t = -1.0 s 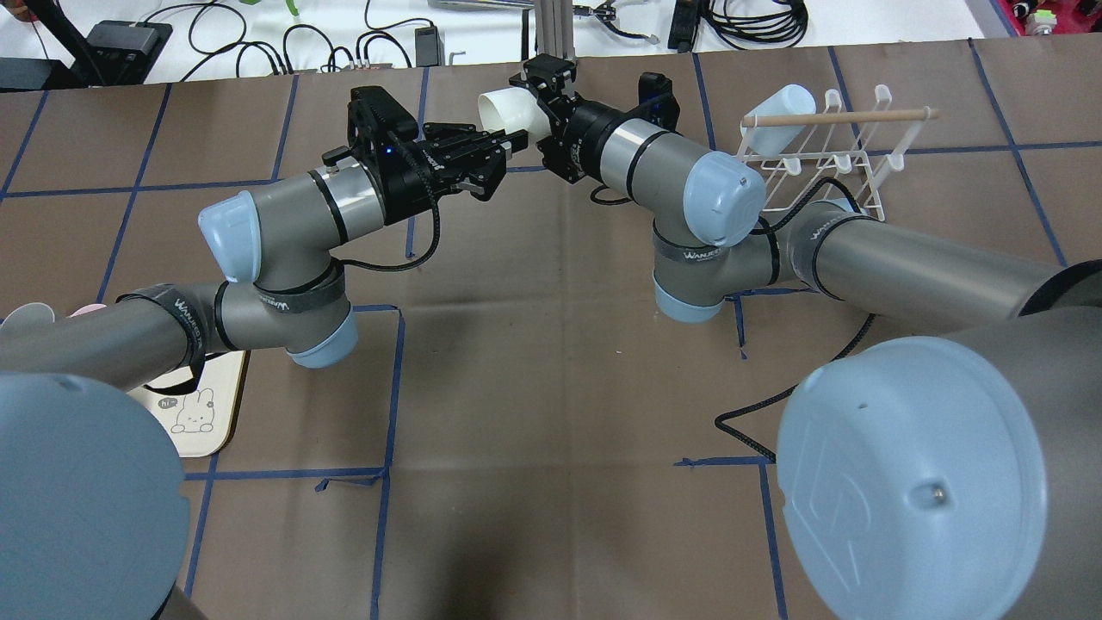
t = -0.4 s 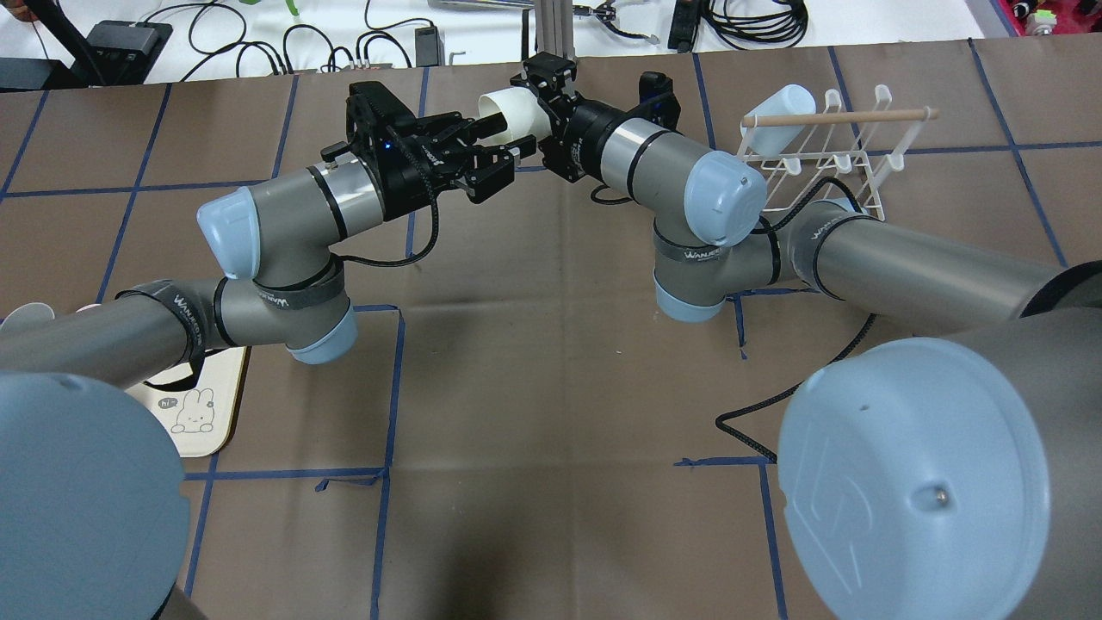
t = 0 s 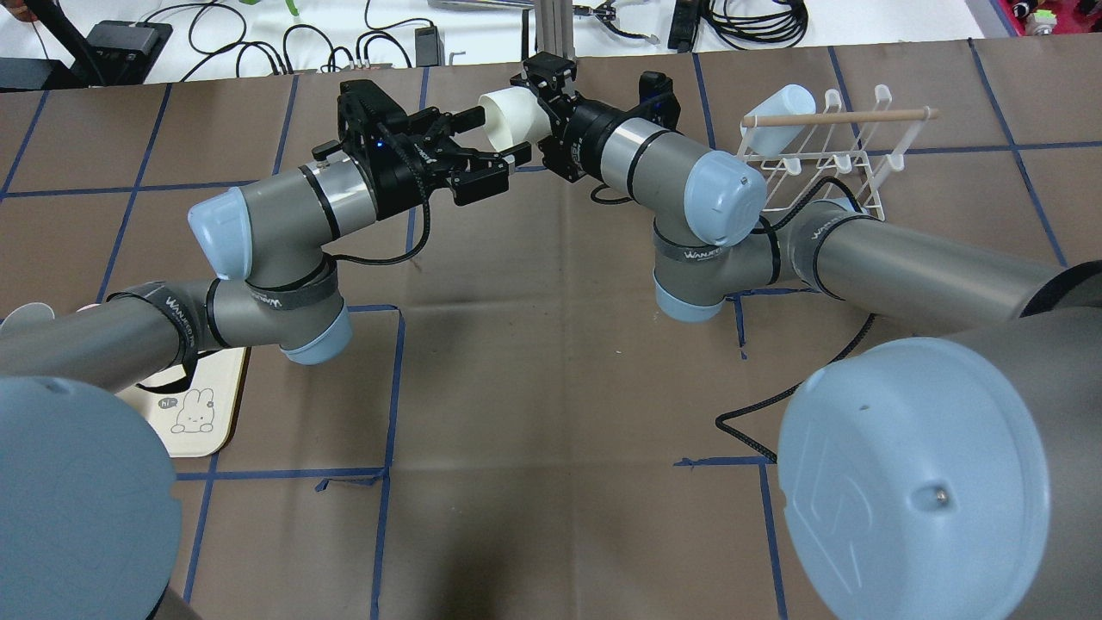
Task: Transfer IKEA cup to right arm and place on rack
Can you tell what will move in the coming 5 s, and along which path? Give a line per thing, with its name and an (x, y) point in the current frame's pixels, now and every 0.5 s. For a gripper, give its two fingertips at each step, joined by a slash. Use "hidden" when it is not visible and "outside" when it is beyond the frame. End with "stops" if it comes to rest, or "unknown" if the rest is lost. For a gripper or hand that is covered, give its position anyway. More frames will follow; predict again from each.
white cup: (515, 114) (563, 84) (612, 55) (666, 29) (760, 29) (855, 29) (904, 31) (902, 44) (894, 56) (889, 65) (879, 80)
robot's left gripper: (485, 114)/(527, 147) (413, 94)/(457, 121) (355, 82)/(404, 95) (336, 80)/(395, 80) (339, 111)/(406, 104) (295, 156)/(373, 148) (268, 191)/(352, 187) (262, 190)/(346, 192) (264, 203)/(348, 208) stops
robot's right gripper: (515, 78)/(524, 121) (520, 73)/(528, 116) (569, 24)/(576, 69) outside/(691, 6) outside outside outside (874, 18)/(916, 10) (867, 32)/(908, 24) (862, 44)/(901, 37) (859, 50)/(900, 43)

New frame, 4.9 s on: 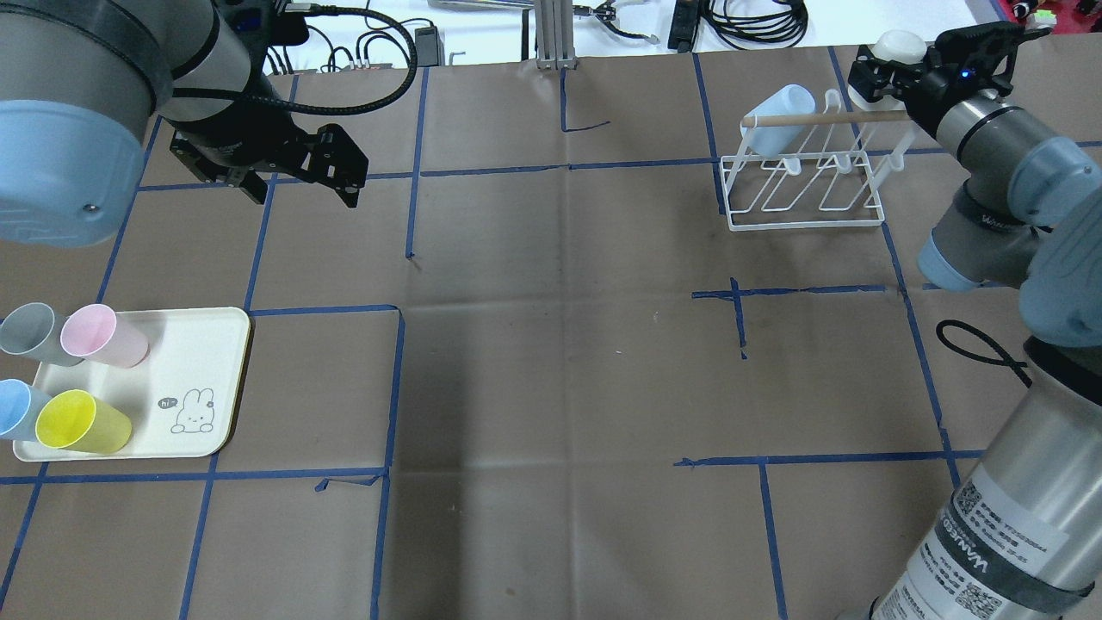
white cup: (885, 71) (860, 114) (863, 115) (863, 115) (863, 115) (863, 115) (863, 115) (863, 115) hidden hidden hidden
robot's right gripper: (860, 49)/(899, 43) (853, 54)/(912, 46) (859, 38)/(919, 30) (869, 13)/(934, 10) (839, 40)/(914, 38) (790, 135)/(866, 136) (740, 268)/(819, 267) (764, 304)/(852, 289) (745, 276)/(835, 263) (745, 253)/(834, 239) (746, 260)/(836, 247)

